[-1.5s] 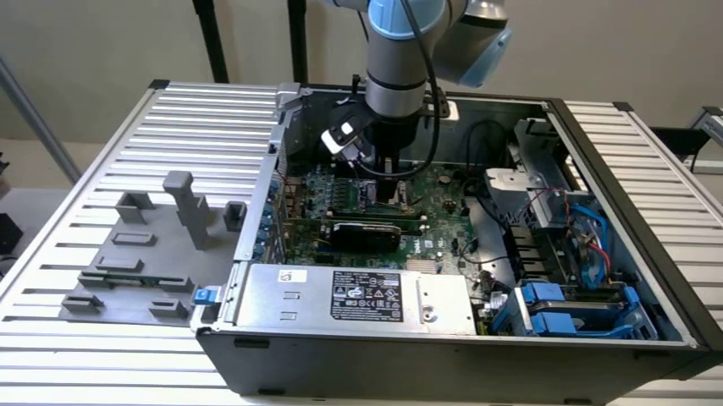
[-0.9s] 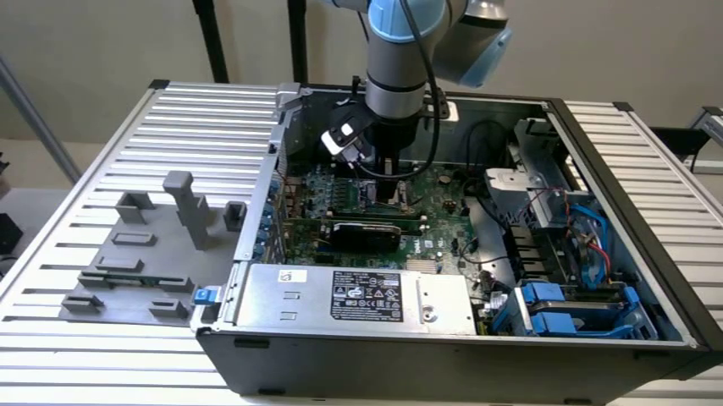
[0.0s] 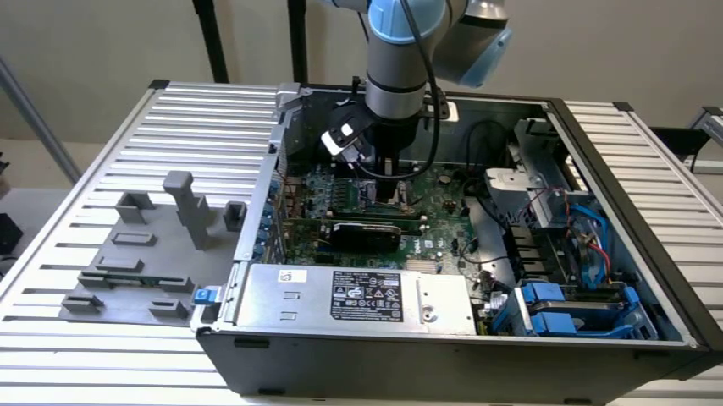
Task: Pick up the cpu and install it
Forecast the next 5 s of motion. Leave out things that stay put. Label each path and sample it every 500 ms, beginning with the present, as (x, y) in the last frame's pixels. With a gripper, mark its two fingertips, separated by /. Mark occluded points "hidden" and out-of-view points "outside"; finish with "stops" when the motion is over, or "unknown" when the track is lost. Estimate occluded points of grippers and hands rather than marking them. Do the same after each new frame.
gripper: (382, 200)/(381, 176) (382, 199)/(381, 175) (382, 199)/(381, 175) (382, 199)/(381, 175) (382, 198)/(381, 174) (382, 195)/(381, 171) (382, 193)/(381, 172) (381, 188)/(381, 178) (377, 186)/(377, 184) stops

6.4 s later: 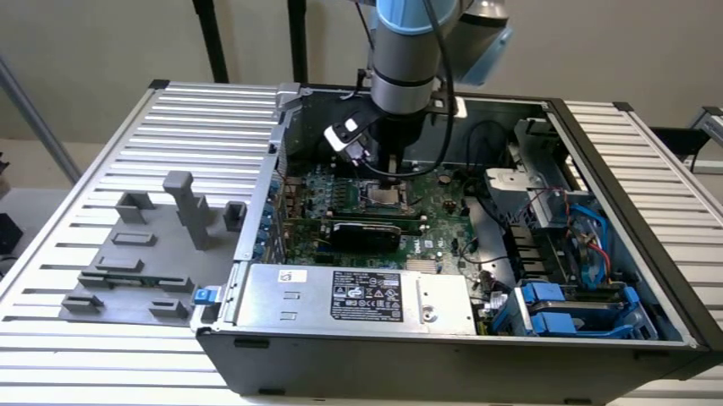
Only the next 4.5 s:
gripper: (383, 187)/(383, 186) (398, 182)/(398, 182) (412, 174)/(412, 174) (427, 168)/(427, 168) (441, 166)/(441, 166) (455, 168)/(455, 168) (457, 173)/(457, 173) (455, 179)/(455, 178) (450, 180)/(449, 180) (443, 182)/(443, 182)

